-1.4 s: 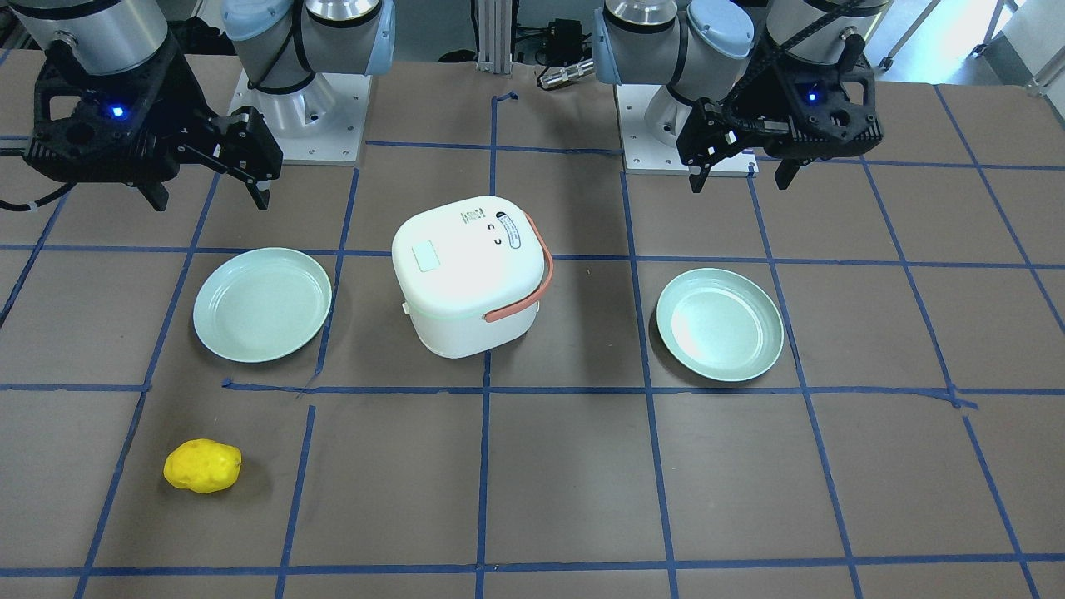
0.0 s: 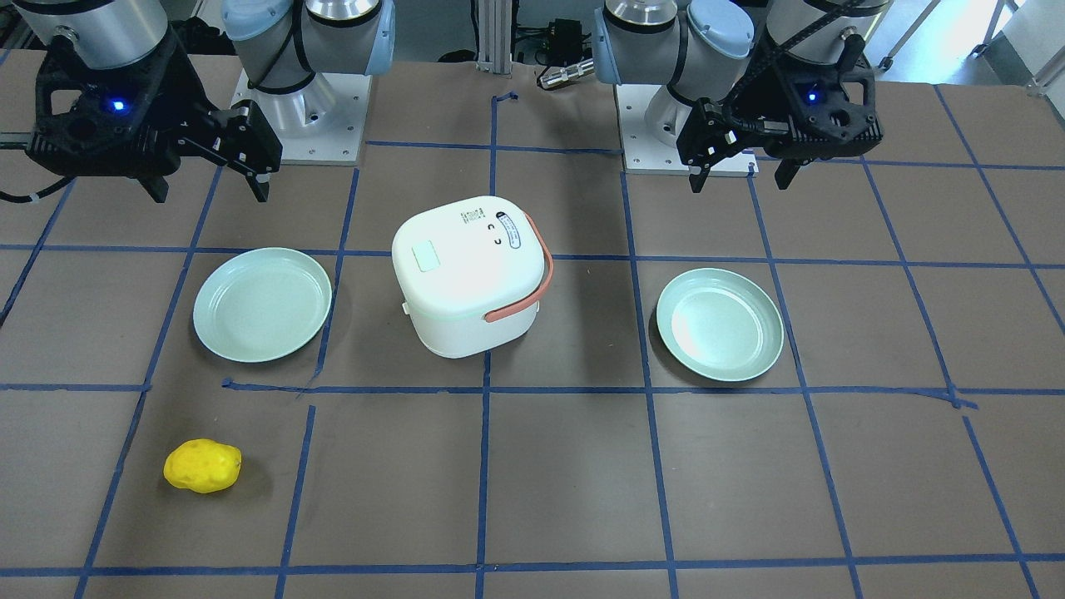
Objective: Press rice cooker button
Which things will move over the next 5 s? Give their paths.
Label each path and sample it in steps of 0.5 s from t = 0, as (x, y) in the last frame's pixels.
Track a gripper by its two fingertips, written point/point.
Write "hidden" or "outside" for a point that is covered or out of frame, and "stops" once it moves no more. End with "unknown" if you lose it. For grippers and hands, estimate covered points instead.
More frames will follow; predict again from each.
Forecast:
left black gripper: (161, 201)/(263, 201) (166, 201)/(267, 200) (184, 206)/(262, 203) (228, 210)/(261, 209) (295, 225)/(320, 224) (362, 240)/(378, 240) (411, 253)/(420, 253) (415, 257)/(424, 257) stops

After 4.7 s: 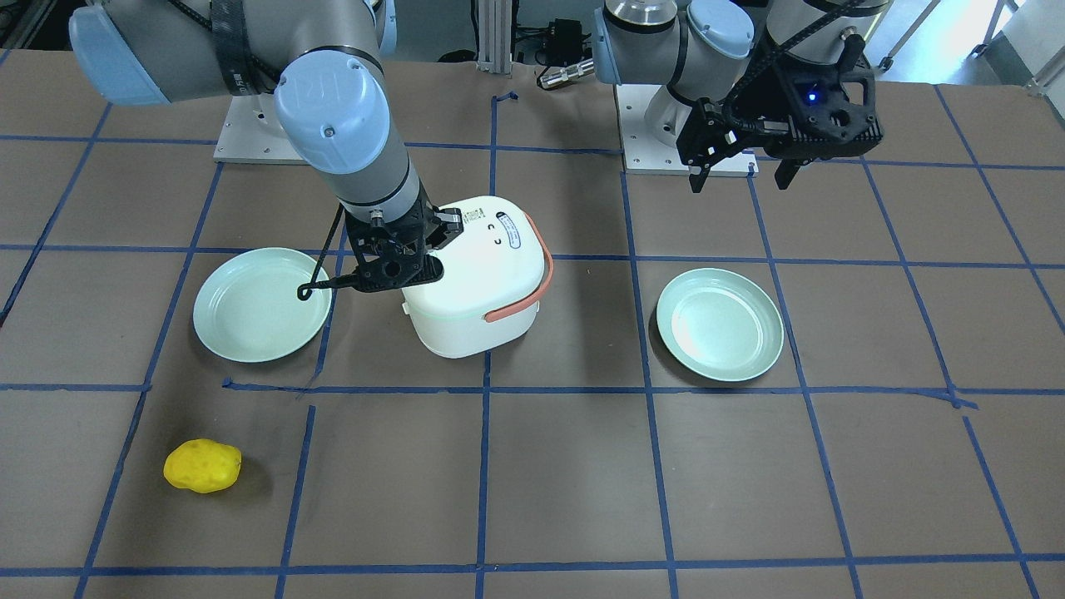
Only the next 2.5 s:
left black gripper: (418, 265)/(426, 265) (414, 257)/(423, 257) (410, 250)/(420, 250) (338, 237)/(371, 239) (239, 222)/(303, 227) (139, 207)/(236, 215)

